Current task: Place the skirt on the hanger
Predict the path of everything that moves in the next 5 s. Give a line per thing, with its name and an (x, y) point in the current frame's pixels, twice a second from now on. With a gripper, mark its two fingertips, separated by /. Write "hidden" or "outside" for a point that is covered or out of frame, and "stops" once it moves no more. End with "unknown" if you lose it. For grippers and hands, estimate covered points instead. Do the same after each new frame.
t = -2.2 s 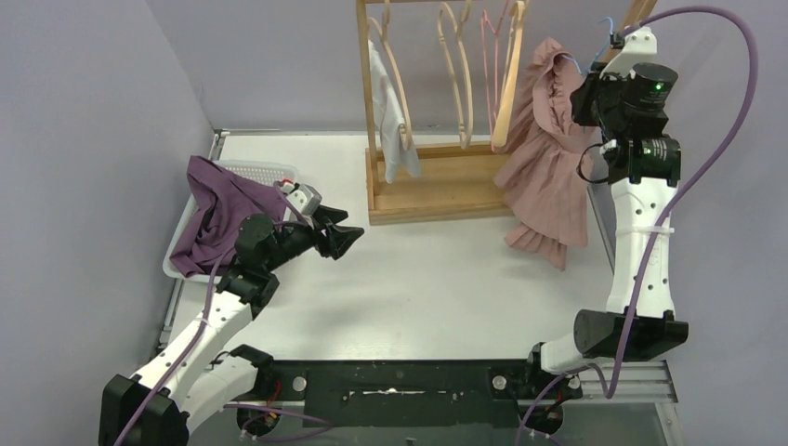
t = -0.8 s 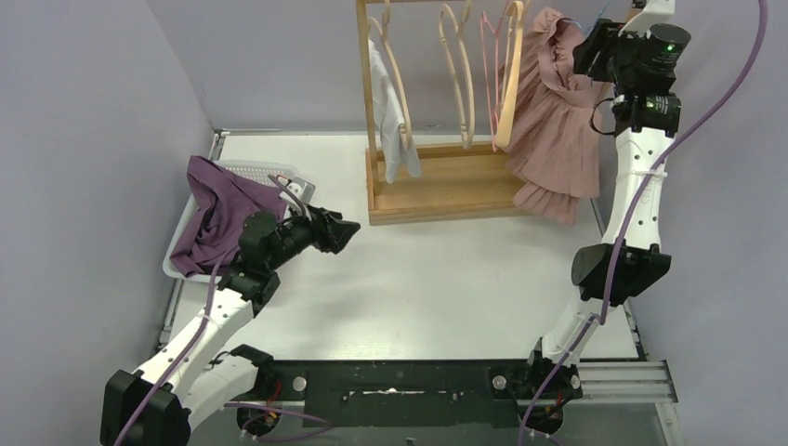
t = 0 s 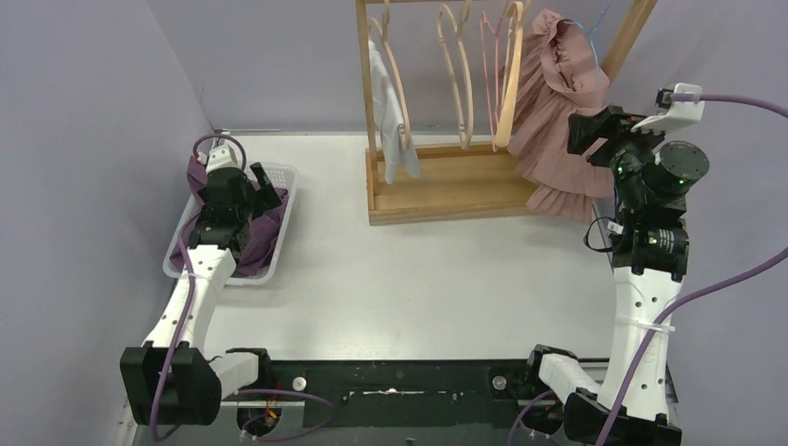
purple pleated skirt: (229, 217) (229, 217) (229, 217) (231, 215) (245, 203) (274, 184) (330, 221) (372, 254) (383, 255) stops
robot's left gripper: (239, 204)/(270, 191) (237, 221)/(258, 206) (238, 213)/(257, 201) (244, 206)/(244, 206) (235, 152)/(235, 152) (250, 113)/(250, 113) (316, 132)/(316, 132) (378, 256)/(389, 256) (336, 226)/(355, 223) (313, 280)/(325, 278) (304, 289)/(317, 283)
robot's right gripper: (576, 115)/(606, 119) (513, 168)/(535, 169) (493, 190)/(514, 189) (497, 190)/(519, 190) (496, 187)/(518, 188) (494, 181)/(516, 184) (495, 186)/(518, 189) (472, 225)/(495, 228) (422, 253)/(445, 249) (384, 300)/(403, 294) (388, 317)/(402, 314)

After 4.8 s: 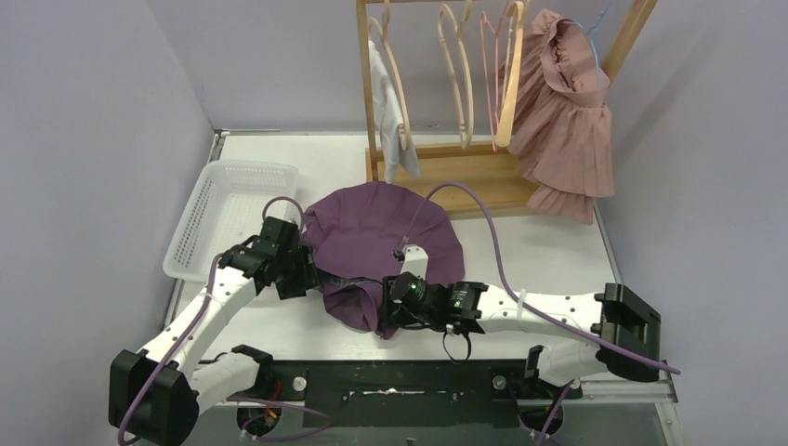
purple pleated skirt: (382, 254) (382, 254) (382, 254) (382, 256) (385, 269) (387, 281) (389, 292) stops
robot's left gripper: (306, 292)/(319, 287) (309, 283)/(320, 277) (318, 276)/(322, 274) (318, 268)/(318, 268) (301, 221)/(301, 221) (302, 172)/(302, 172) (323, 250)/(323, 250) (328, 274)/(330, 273) (313, 246)/(325, 242) (311, 212)/(324, 208) (315, 205)/(328, 201)
robot's right gripper: (384, 311)/(397, 308) (393, 320)/(410, 317) (401, 322)/(422, 319) (402, 324)/(402, 324) (453, 272)/(453, 272) (502, 201)/(502, 201) (481, 250)/(481, 250) (468, 269)/(472, 270) (478, 241)/(499, 241) (491, 145)/(517, 149) (460, 107)/(484, 113)

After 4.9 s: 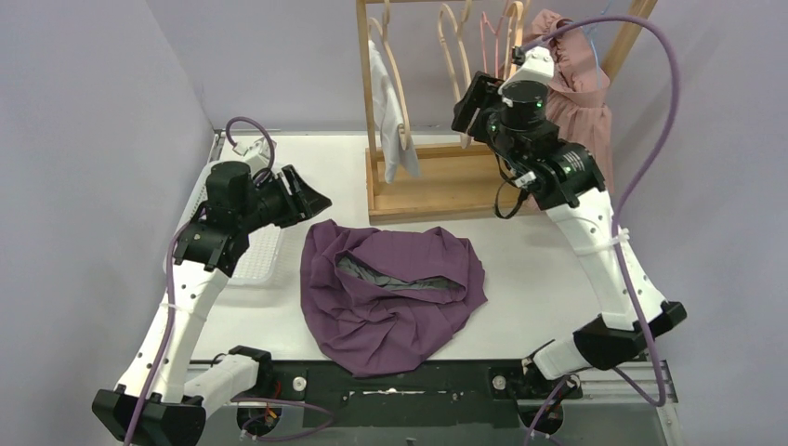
light wooden hanger: (456, 74) (459, 71) (468, 73) (465, 135) (452, 214) (426, 252) (410, 262) (395, 248) (390, 249) (399, 251) (442, 267)
robot's left gripper: (315, 205)/(328, 201) (314, 205)/(327, 201) (313, 205)/(326, 201) (312, 191)/(328, 189) (347, 164)/(361, 171) (370, 200)/(374, 224) (371, 244)/(371, 250) (367, 246)/(367, 247) (366, 247)/(366, 247) (366, 242)/(366, 248) (334, 228)/(344, 230)
robot's right gripper: (460, 107)/(487, 113) (468, 104)/(469, 104) (486, 98)/(488, 98) (494, 178)/(495, 178) (499, 249)/(500, 248) (491, 275)/(492, 274) (476, 280)/(476, 279) (448, 265)/(462, 233) (391, 246)/(394, 231) (385, 243)/(385, 242) (432, 258)/(432, 256)

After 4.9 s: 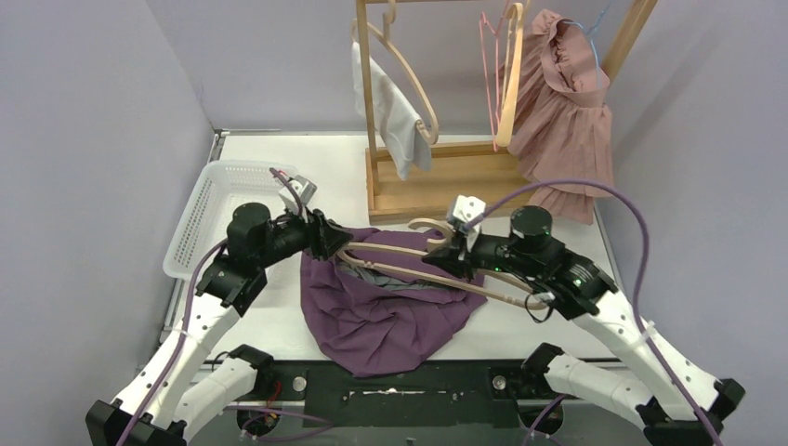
purple pleated skirt: (389, 297) (389, 297) (389, 297) (387, 297) (385, 297) (382, 296) (379, 296) (376, 299) (371, 304) stops
light wooden hanger: (441, 265) (450, 280) (442, 282) (428, 282) (410, 281) (411, 280) (412, 281) (404, 280) (392, 264) (397, 231) (399, 214)
robot's left gripper: (342, 227)/(351, 232) (327, 260)/(338, 257) (336, 262)/(336, 262) (362, 256)/(362, 256) (371, 258)/(376, 259) (345, 221)/(361, 240) (367, 241)/(369, 249) (374, 258)/(373, 269) (375, 261)/(374, 264) (367, 228)/(368, 230) (366, 221)/(367, 223)
robot's right gripper: (423, 255)/(423, 253) (436, 267)/(436, 265) (422, 269)/(423, 268) (412, 266)/(413, 265) (396, 261)/(397, 260) (395, 257)/(395, 256) (397, 262)/(398, 261) (392, 269)/(392, 268) (395, 267)/(405, 244) (461, 238)/(482, 231) (438, 282)/(459, 282)

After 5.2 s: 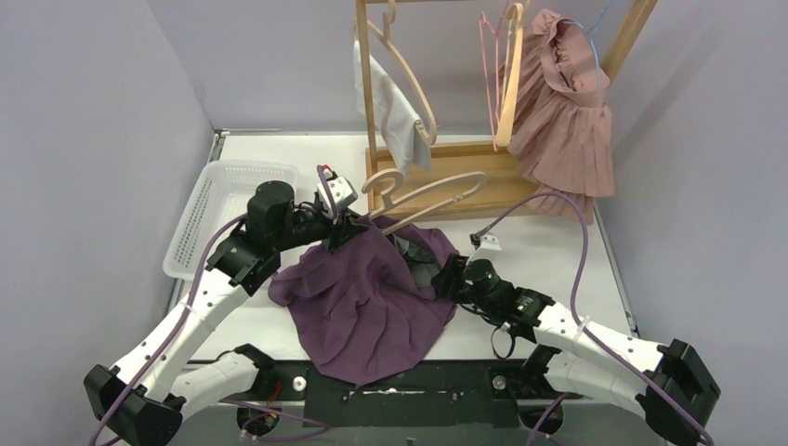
purple pleated skirt: (367, 302) (368, 302) (368, 302) (366, 301) (376, 275) (390, 271) (393, 284) (392, 286) (392, 289) (396, 290) (414, 291)
light wooden hanger: (398, 212) (394, 232) (388, 250) (385, 252) (391, 227) (402, 240) (405, 263) (401, 266) (398, 268) (404, 263) (416, 251)
robot's left gripper: (366, 221)/(367, 223) (358, 235)/(359, 237) (349, 255)/(350, 258) (344, 253)/(345, 256) (356, 228)/(357, 231) (373, 250)/(374, 252) (384, 260)/(384, 262) (379, 261)/(379, 263) (368, 258)/(368, 261) (357, 251)/(358, 257) (339, 178)/(353, 216)
robot's right gripper: (435, 280)/(451, 282) (466, 265)/(466, 265) (487, 241)/(487, 241) (490, 235)/(490, 235) (489, 208)/(489, 208) (467, 230)/(467, 230) (436, 248)/(444, 245) (423, 265)/(425, 254) (418, 274)/(420, 263) (419, 270)/(419, 268) (443, 254)/(444, 252)

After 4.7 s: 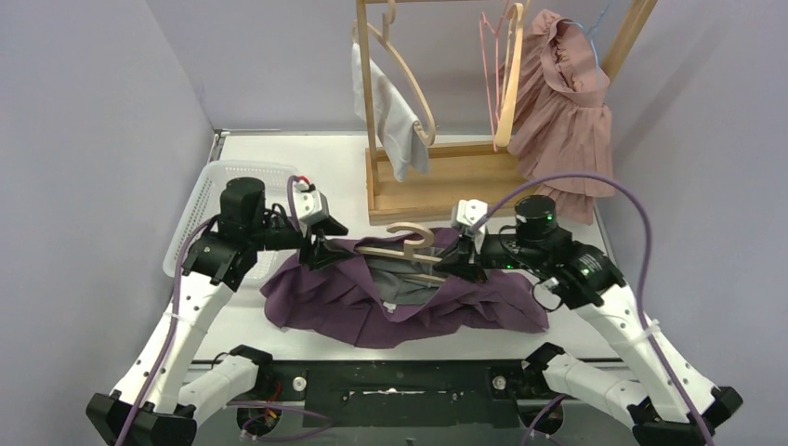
purple pleated skirt: (400, 291) (426, 292) (426, 287) (403, 282) (396, 279) (406, 283) (406, 285) (440, 276) (484, 265) (510, 247) (523, 236)
light wooden hanger: (412, 261) (419, 243) (414, 239) (411, 234) (408, 233) (405, 237) (414, 237) (451, 228) (490, 207) (506, 177) (515, 163)
thick tan wooden hanger: (510, 75) (510, 75) (510, 75) (510, 75) (510, 75) (510, 75) (510, 75) (510, 75) (510, 75) (512, 74) (524, 65)
robot's left gripper: (348, 232)/(352, 251) (349, 164)/(363, 204) (409, 197)/(415, 236) (418, 226)/(418, 227) (423, 214)/(423, 214) (421, 224)/(421, 225) (425, 200)/(422, 222) (372, 140)/(386, 163) (358, 145)/(375, 163) (354, 148)/(371, 165) (352, 159)/(369, 176)
robot's right gripper: (435, 263)/(435, 261) (441, 247)/(442, 245) (435, 242)/(435, 240) (435, 250)/(441, 235) (445, 249)/(456, 218) (447, 256)/(456, 224) (445, 249)/(446, 246) (475, 250)/(477, 248) (512, 241)/(515, 240) (524, 210)/(527, 208) (549, 201)/(552, 200)

